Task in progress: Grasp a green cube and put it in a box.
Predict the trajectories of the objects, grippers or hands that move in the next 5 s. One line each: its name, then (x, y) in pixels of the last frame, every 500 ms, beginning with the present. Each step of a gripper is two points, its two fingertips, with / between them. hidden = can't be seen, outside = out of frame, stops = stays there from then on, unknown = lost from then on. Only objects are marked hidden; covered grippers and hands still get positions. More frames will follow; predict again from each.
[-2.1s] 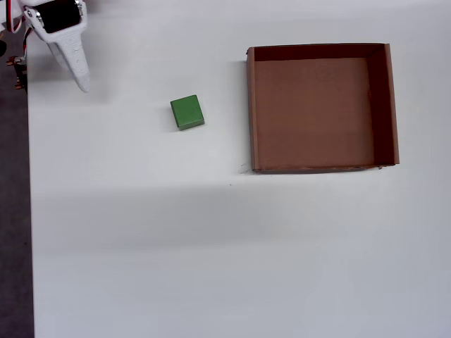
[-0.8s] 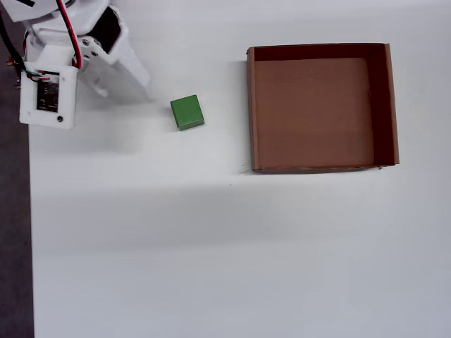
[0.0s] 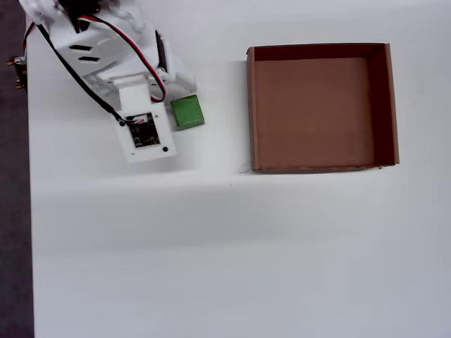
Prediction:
green cube: (187, 113) (187, 113) (187, 113) (187, 113) (187, 113) (187, 113) (188, 111) (189, 109) (189, 107) (201, 98) (220, 86)
gripper: (146, 112)/(172, 115) (154, 119)/(180, 121) (164, 125)/(190, 125) (167, 121)/(192, 121) (173, 125)/(197, 124) (173, 127)/(188, 126) (174, 128)/(185, 127) (175, 130)/(184, 130) (175, 121)/(183, 121) (179, 114)/(187, 113) (206, 100)/(215, 98)

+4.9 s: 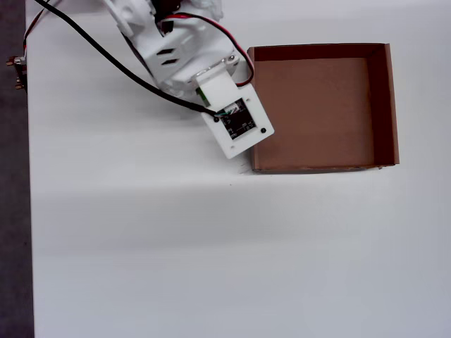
green cube: (213, 90) (249, 68) (278, 70) (281, 72) (285, 74) stops
gripper: (199, 104)/(208, 102) (234, 81)/(244, 78) (265, 82)/(274, 79) (275, 94)/(283, 91) (278, 94)/(286, 90) (277, 92)/(285, 89) (279, 92)/(291, 86) (264, 104)/(279, 99) (148, 94)/(164, 95) (92, 64)/(105, 70) (84, 61)/(96, 67)

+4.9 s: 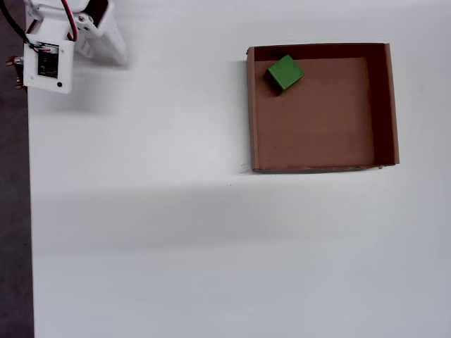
gripper: (87, 61)/(99, 67) (74, 60)/(85, 67) stops

